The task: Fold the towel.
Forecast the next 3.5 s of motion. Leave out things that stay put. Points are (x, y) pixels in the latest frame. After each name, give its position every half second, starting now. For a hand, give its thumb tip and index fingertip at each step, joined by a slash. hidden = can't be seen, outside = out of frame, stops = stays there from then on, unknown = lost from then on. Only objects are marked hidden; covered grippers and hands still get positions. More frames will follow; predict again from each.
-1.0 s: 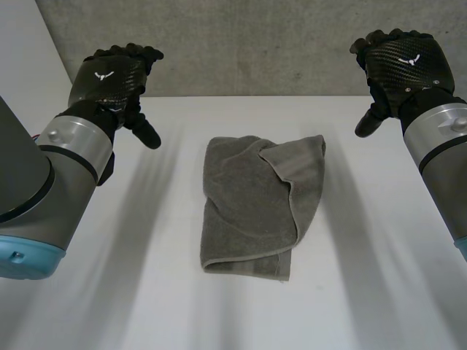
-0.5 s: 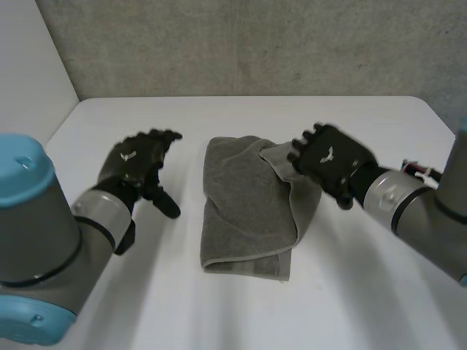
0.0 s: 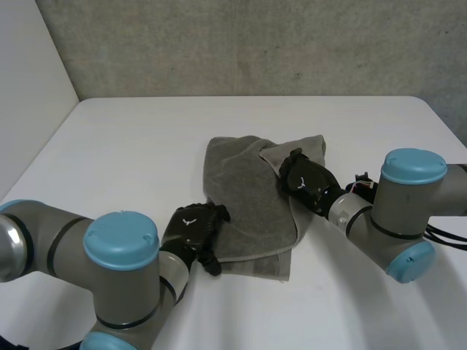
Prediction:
gray towel: (256, 201) (262, 200) (268, 198) (228, 191) (223, 219) (220, 213) (220, 215) (222, 218)
left robot hand: (217, 272)/(228, 218) (215, 259)/(223, 221) (212, 246)/(218, 224) (183, 137)/(191, 116) (180, 174)/(188, 160) (165, 167)/(174, 153) (161, 168)/(170, 155) (160, 171)/(169, 158)
right robot hand: (290, 190)/(282, 177) (333, 175)/(324, 160) (377, 159)/(366, 143) (390, 164)/(361, 116) (289, 243)/(255, 190) (276, 234)/(251, 206) (272, 240)/(252, 220) (272, 250)/(254, 234)

